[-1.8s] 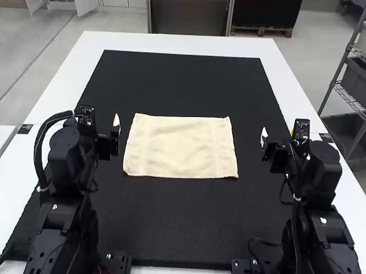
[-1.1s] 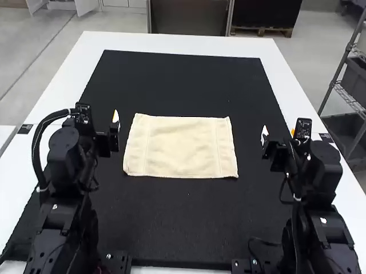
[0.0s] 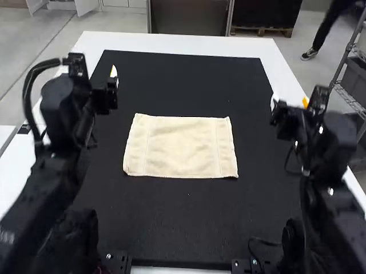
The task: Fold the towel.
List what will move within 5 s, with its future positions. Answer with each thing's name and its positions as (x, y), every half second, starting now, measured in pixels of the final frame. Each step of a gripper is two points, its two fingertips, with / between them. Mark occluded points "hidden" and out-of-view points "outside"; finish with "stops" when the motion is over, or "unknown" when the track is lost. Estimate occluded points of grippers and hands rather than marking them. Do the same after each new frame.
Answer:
robot's left gripper: (83, 70)/(114, 69) (91, 89)/(119, 87) (98, 119)/(122, 114) (99, 105)/(122, 99) (102, 105)/(124, 105) (111, 109)/(131, 109) (116, 115)/(136, 116) (119, 115)/(138, 116) (121, 119)/(138, 119) (122, 111)/(140, 112) (123, 108)/(141, 109)
robot's right gripper: (276, 91)/(305, 95) (269, 94)/(294, 101) (257, 113)/(280, 117) (258, 120)/(279, 122) (252, 124)/(273, 126) (247, 123)/(266, 125) (237, 129)/(256, 129) (231, 125)/(248, 124) (229, 123)/(246, 122) (226, 119)/(243, 119) (225, 114)/(241, 114)

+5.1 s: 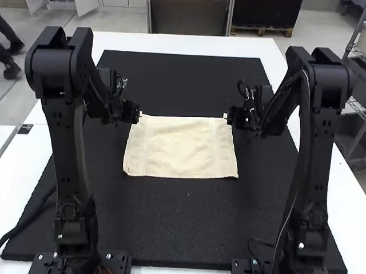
robot's left gripper: (124, 110)/(141, 111) (124, 111)/(141, 112) (125, 114)/(142, 115) (128, 114)/(143, 115) (131, 116)/(140, 116) (135, 115)/(135, 115) (134, 116)/(134, 116) (134, 108)/(134, 108) (134, 110)/(134, 110) (133, 106)/(133, 106) (133, 105)/(133, 105)
robot's right gripper: (225, 114)/(241, 114) (219, 112)/(235, 112) (219, 114)/(234, 113) (220, 113)/(234, 113) (225, 114)/(233, 114) (227, 113)/(227, 113) (226, 114)/(226, 114) (224, 116)/(224, 116) (227, 108)/(227, 108) (228, 104)/(228, 104) (235, 101)/(235, 101)

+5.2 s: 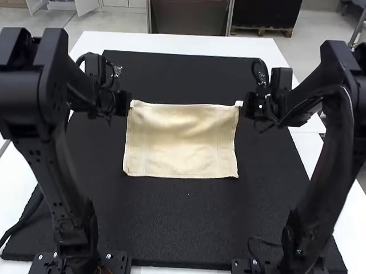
cream towel: (181, 141) (181, 142) (181, 143) (180, 146) (180, 149) (180, 154) (180, 158) (180, 159) stops
robot's left gripper: (132, 103)/(132, 103) (131, 108)/(131, 108) (129, 110)/(130, 110) (122, 112)/(122, 112) (122, 119)/(122, 119) (121, 131)/(121, 131) (120, 139)/(120, 139) (122, 141)/(122, 141) (122, 140)/(122, 140) (123, 144)/(123, 144) (121, 145)/(124, 145)
robot's right gripper: (237, 101)/(237, 101) (238, 99)/(238, 99) (239, 107)/(239, 107) (242, 114)/(242, 114) (243, 121)/(243, 121) (242, 136)/(242, 136) (242, 142)/(242, 142) (242, 142)/(242, 142) (241, 146)/(241, 146) (239, 147)/(239, 147) (238, 148)/(240, 149)

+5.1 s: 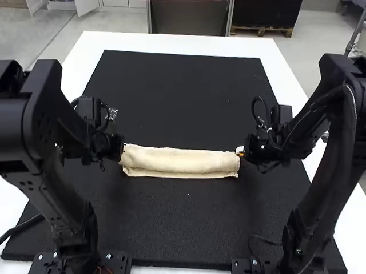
robot's left gripper: (119, 144)/(125, 146) (110, 140)/(131, 144) (110, 141)/(131, 145) (110, 143)/(132, 146) (110, 144)/(132, 147) (110, 144)/(132, 148) (110, 145)/(132, 148) (110, 145)/(132, 148) (110, 145)/(132, 149) (110, 147)/(132, 150) (106, 148)/(128, 150)
robot's right gripper: (238, 149)/(241, 150) (233, 143)/(248, 148) (234, 142)/(248, 149) (235, 142)/(250, 148) (231, 146)/(247, 151) (229, 150)/(245, 155) (226, 156)/(242, 162) (223, 155)/(239, 162) (220, 156)/(235, 162) (225, 158)/(230, 161) (226, 159)/(229, 160)

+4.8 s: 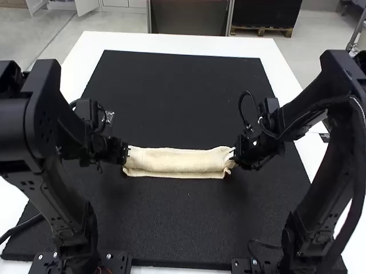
cream towel: (178, 162) (178, 162) (178, 161) (176, 159) (172, 158) (168, 157) (164, 157) (159, 157) (156, 157) (154, 156) (151, 156)
robot's left gripper: (107, 148)/(129, 150) (106, 149)/(128, 150) (105, 149)/(127, 151) (105, 150)/(127, 151) (100, 150)/(122, 150) (86, 152)/(110, 151) (76, 155)/(101, 152) stops
robot's right gripper: (226, 159)/(229, 160) (228, 159)/(228, 159) (228, 158)/(228, 158) (229, 141)/(229, 141) (217, 143)/(217, 143) (198, 137)/(198, 137) (183, 141)/(183, 141) (168, 143)/(168, 143) (159, 143)/(159, 143) (149, 140)/(149, 140) (144, 140)/(144, 140)

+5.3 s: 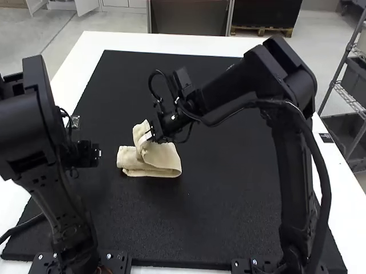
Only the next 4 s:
robot's left gripper: (74, 155)/(98, 151) (74, 154)/(98, 151) (74, 155)/(99, 151) (74, 152)/(98, 149) (74, 152)/(98, 149) (76, 145)/(100, 142) (77, 144)/(101, 142) (77, 141)/(101, 139) (81, 140)/(105, 138)
robot's right gripper: (140, 141)/(140, 141) (139, 139)/(139, 139) (135, 138)/(135, 138) (131, 140)/(138, 139) (130, 142)/(140, 141) (135, 143)/(135, 143) (143, 152)/(143, 152) (146, 163)/(146, 163) (146, 163)/(146, 163)

